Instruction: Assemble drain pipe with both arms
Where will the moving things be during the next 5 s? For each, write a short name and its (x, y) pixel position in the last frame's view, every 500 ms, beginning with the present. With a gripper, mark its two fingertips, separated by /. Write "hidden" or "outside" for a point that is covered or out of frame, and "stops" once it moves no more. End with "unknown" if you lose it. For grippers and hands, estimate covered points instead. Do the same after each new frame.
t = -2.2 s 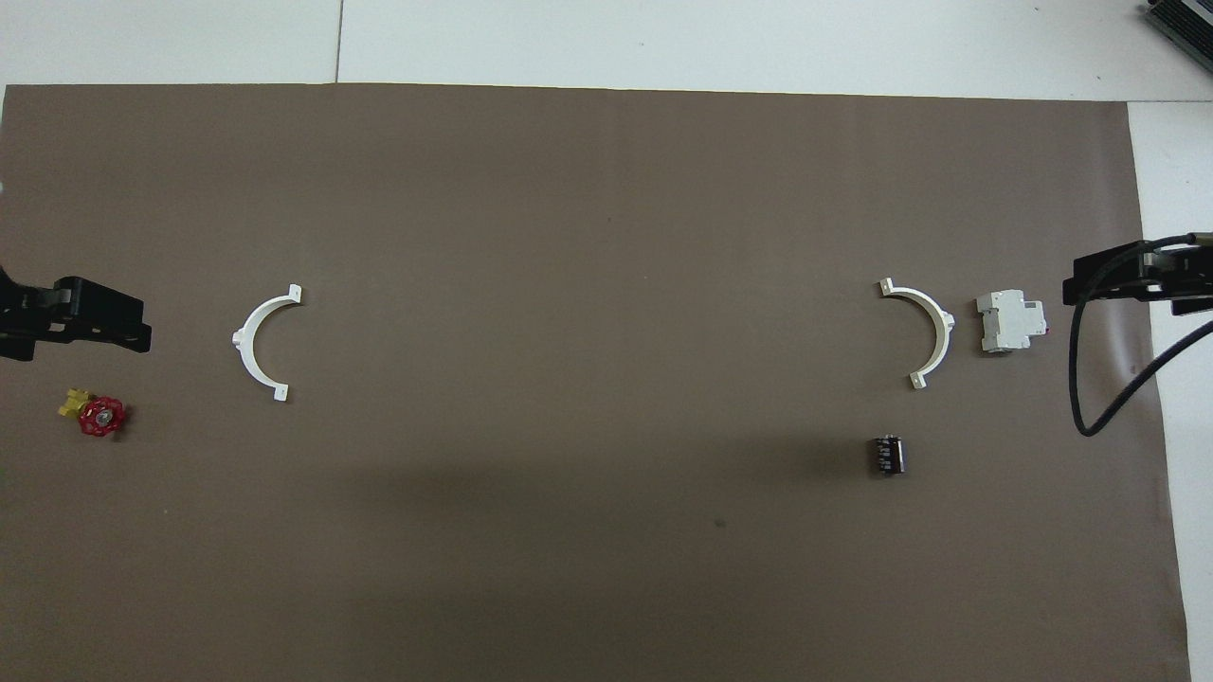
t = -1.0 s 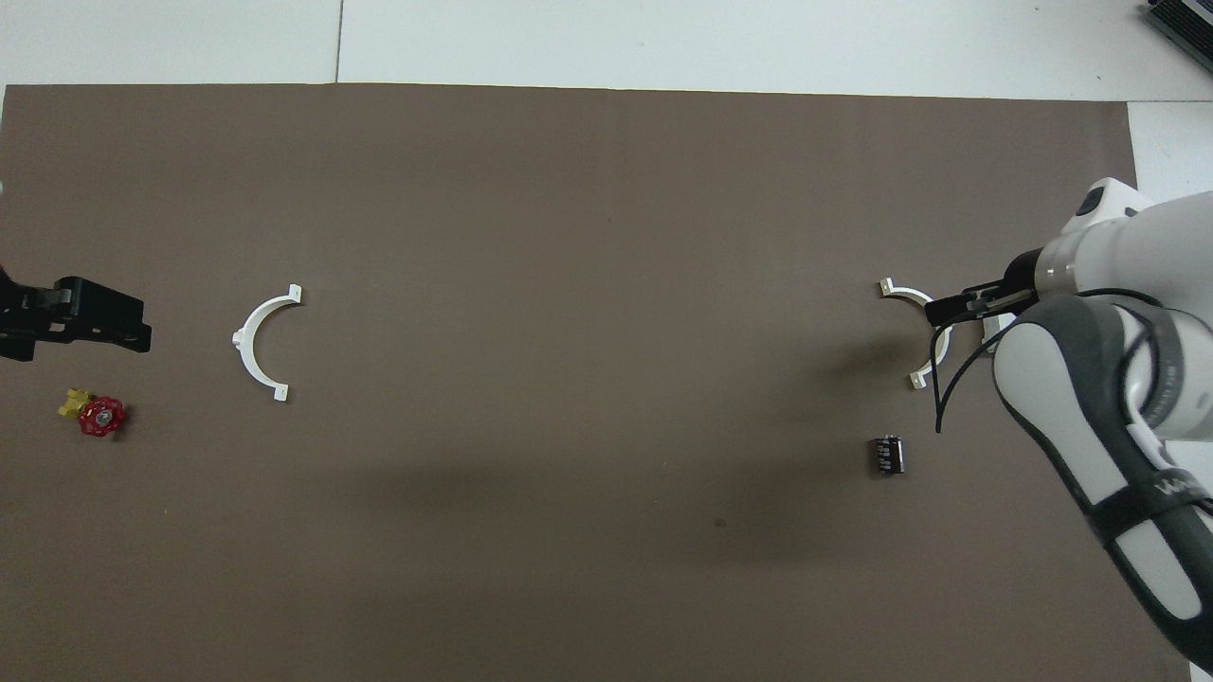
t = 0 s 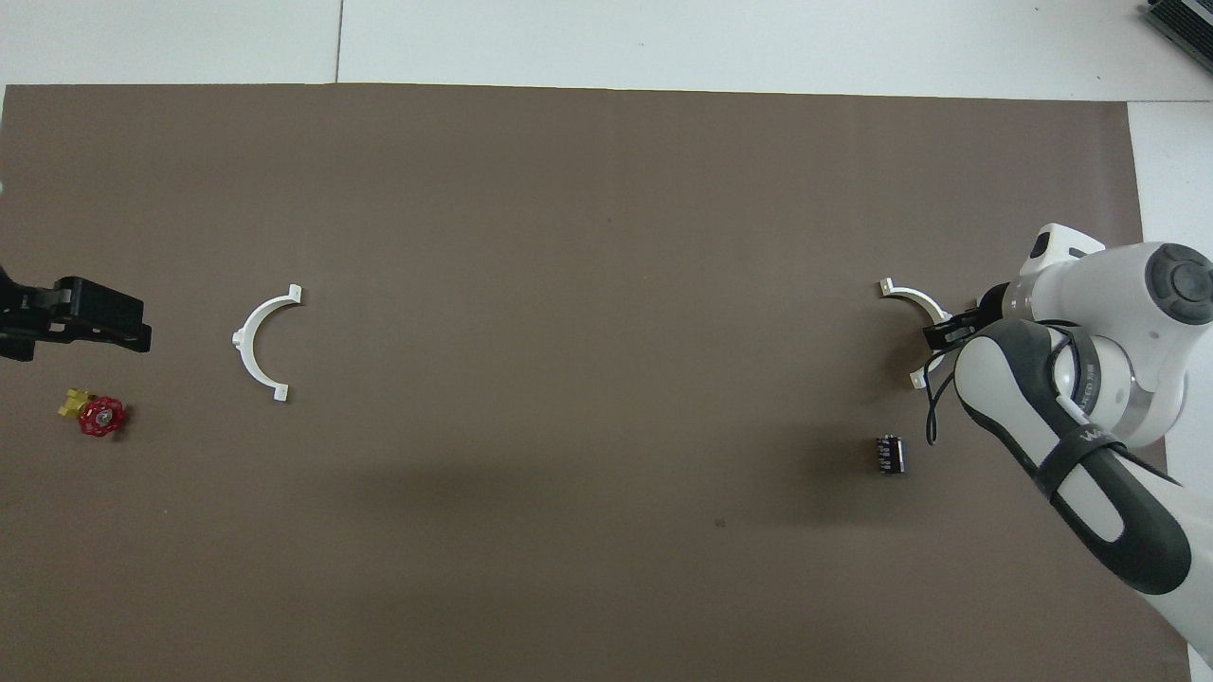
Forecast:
white half-ring pipe clamp: (921, 332) (919, 333) (909, 316) (779, 305) (667, 331) (618, 351) (618, 359) stops
robot's right gripper: (972, 315)/(933, 332) (954, 320)/(933, 330) (943, 305)/(929, 309) (799, 303)/(783, 303) (690, 338)/(675, 336) (646, 354)/(632, 354) (649, 361)/(635, 360) (656, 365)/(611, 363) (796, 297)/(722, 286) (992, 302)/(909, 294) (1115, 350)/(1028, 347)

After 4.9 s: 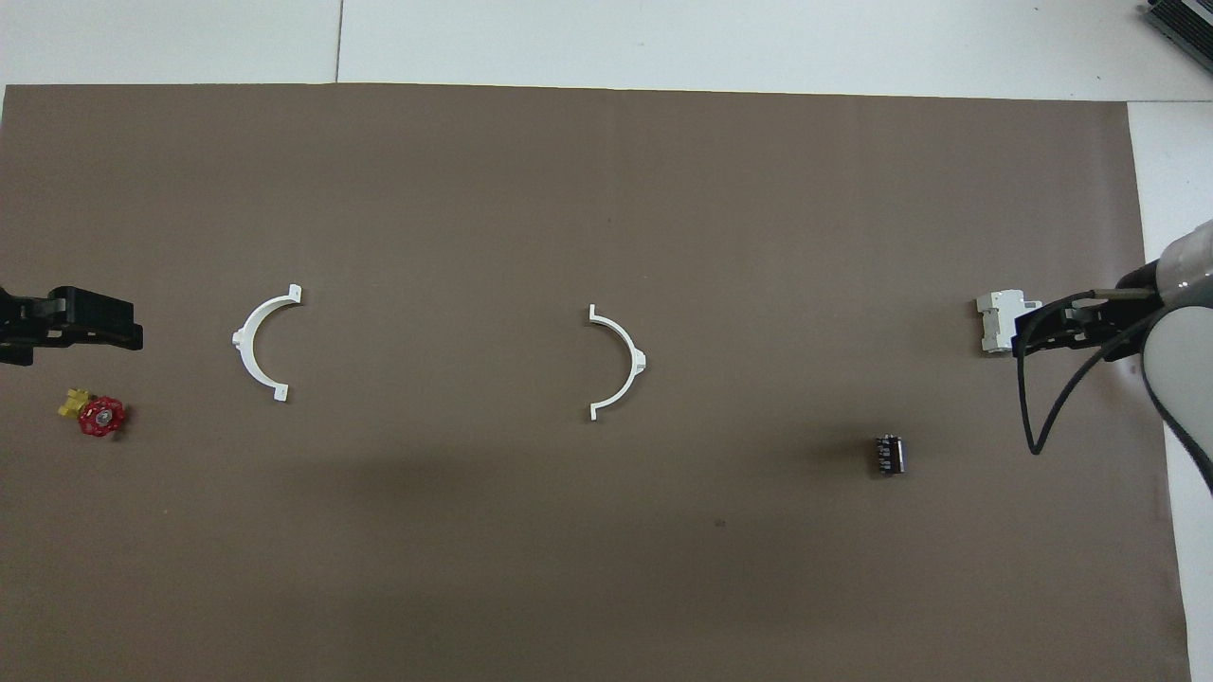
white half-ring pipe clamp: (265, 341) (265, 341) (265, 341) (265, 341) (265, 341) (265, 341) (270, 343) (286, 340) (318, 307) (458, 323) (497, 331)
robot's left gripper: (129, 337)/(25, 353) (193, 343)/(109, 359) (233, 344)/(160, 365) (257, 361)/(191, 389) (273, 360)/(212, 392) (271, 360)/(217, 390) (277, 362)/(239, 385) (267, 368)/(262, 371) (292, 330)/(287, 333) (453, 351)/(449, 354) (483, 354)/(478, 356)
robot's right gripper: (1106, 350)/(1019, 347) (1184, 338)/(1084, 338) (1206, 335)/(1100, 337) (1189, 334)/(1081, 340) stops

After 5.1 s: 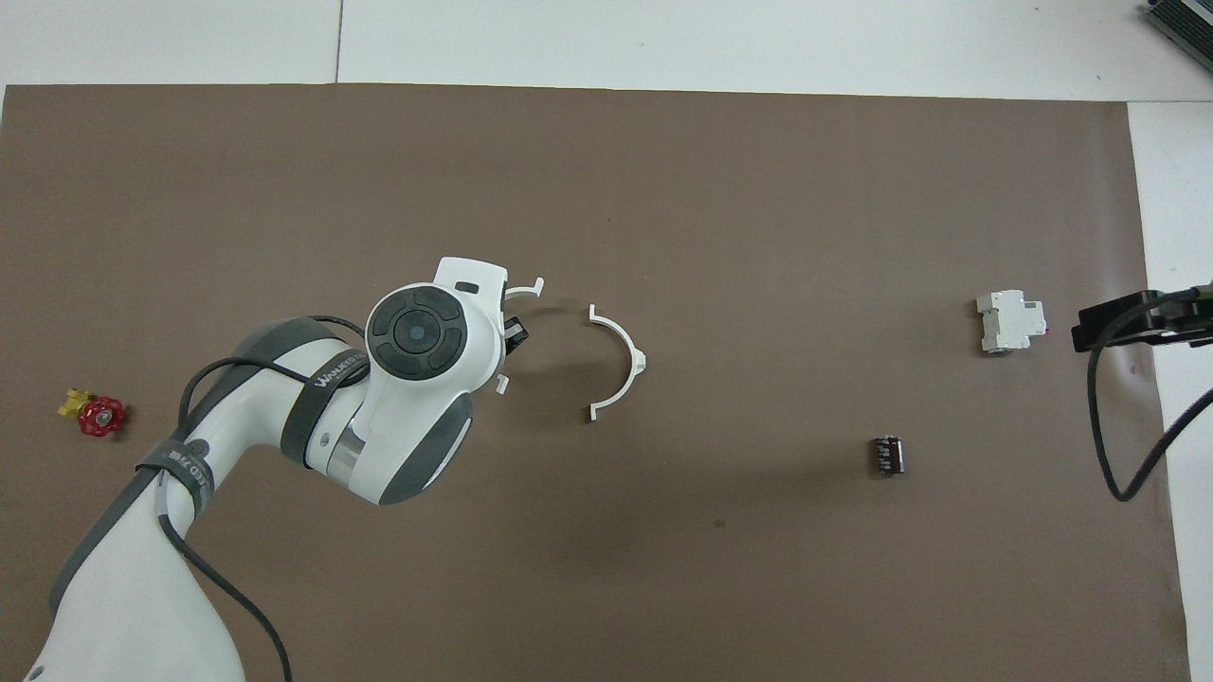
white half-ring pipe clamp: (500, 332) (532, 358) (544, 356) (551, 358) (558, 361) stops
robot's left gripper: (486, 357)/(482, 360) (525, 388)/(521, 391) (546, 388)/(542, 392) (555, 390)/(552, 394) (562, 393)/(559, 397) (563, 394)/(560, 398) (564, 390)/(561, 394) (567, 387)/(559, 398) (575, 370)/(538, 423) (507, 331)/(461, 388) (328, 315)/(242, 361)

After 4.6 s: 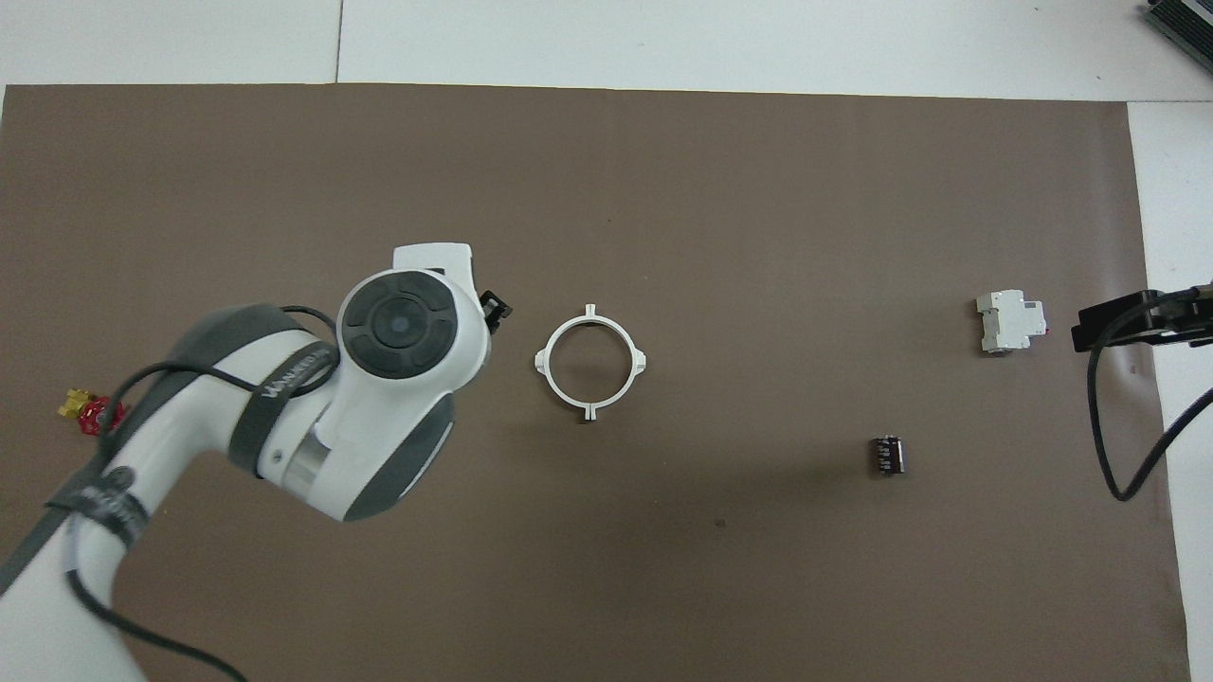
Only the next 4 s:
robot's left gripper: (479, 325)/(428, 382) (301, 320)/(210, 361) (153, 330)/(50, 350) (146, 346)/(37, 355) (159, 362)/(54, 365) (156, 334)/(45, 333) (176, 335)/(68, 334) (173, 333)/(66, 335) (171, 326)/(65, 328)

